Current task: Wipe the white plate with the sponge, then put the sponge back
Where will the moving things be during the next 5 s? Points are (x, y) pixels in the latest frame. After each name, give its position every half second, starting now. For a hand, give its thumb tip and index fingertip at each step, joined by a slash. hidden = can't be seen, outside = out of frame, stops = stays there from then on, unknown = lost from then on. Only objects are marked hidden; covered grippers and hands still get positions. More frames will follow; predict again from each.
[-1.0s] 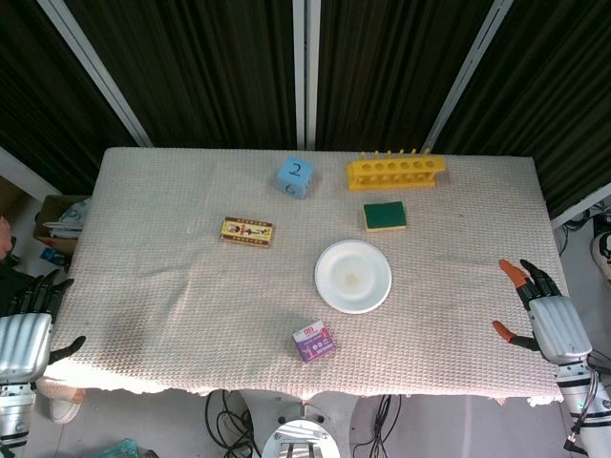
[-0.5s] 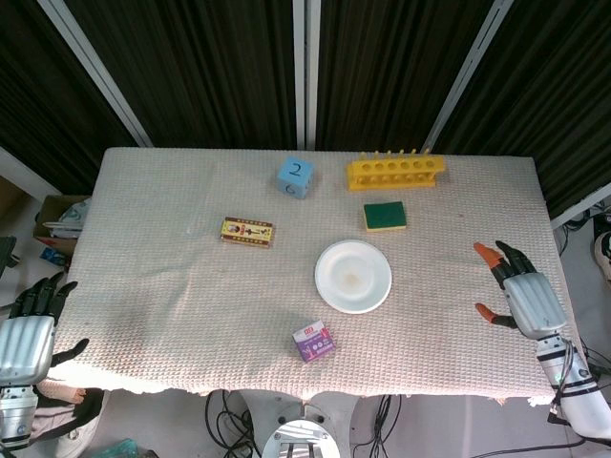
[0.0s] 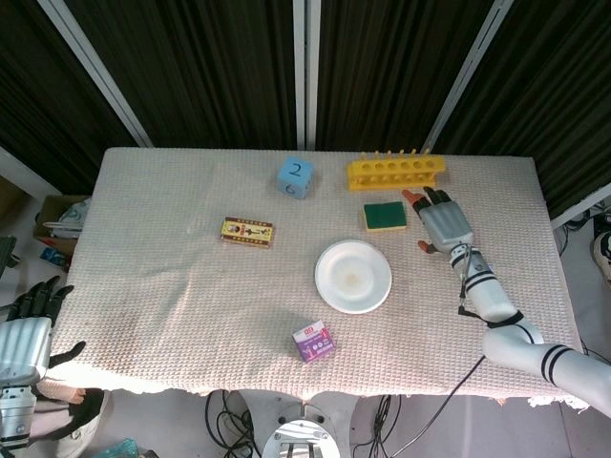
green and yellow sponge: (385, 216) (385, 216) (384, 216) (369, 233) (367, 250) (360, 255) (350, 263) (343, 272) (364, 260) (381, 245) (368, 260)
white plate: (353, 277) (353, 277) (353, 277) (353, 277) (353, 277) (353, 277) (352, 277) (352, 278) (368, 265) stops
right robot hand: (419, 242)/(403, 192) (394, 229)/(379, 189) (390, 229)/(377, 198) (374, 245)/(359, 219) (366, 260)/(352, 242) (355, 269)/(341, 258) (344, 278)/(329, 271) (337, 287)/(321, 281) (358, 274)/(343, 266) (376, 257)/(363, 245) (363, 274)/(348, 264)

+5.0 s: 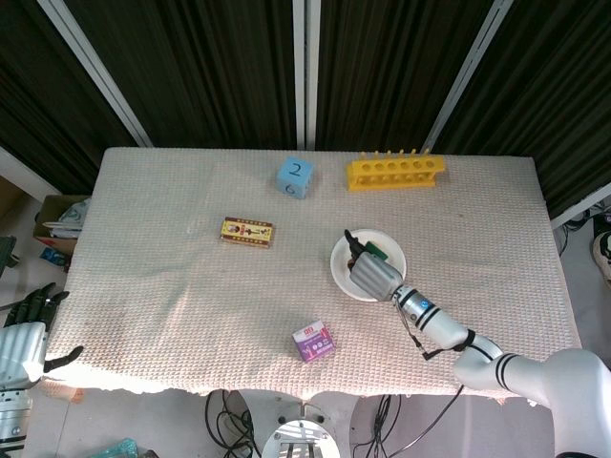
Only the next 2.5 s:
green and yellow sponge: (368, 260) (349, 254) (380, 219) (394, 218) stops
white plate: (368, 265) (356, 268) stops
left robot hand: (83, 347)/(69, 292) (78, 349)/(63, 294) (82, 347)/(68, 292) (79, 351)/(64, 297) (83, 343)/(70, 288) (91, 339)/(78, 283)
right robot hand: (363, 274)/(348, 264) (347, 266)/(331, 254) (380, 230)/(368, 205) (394, 230)/(385, 204) (397, 235)/(382, 200) (496, 289)/(490, 236)

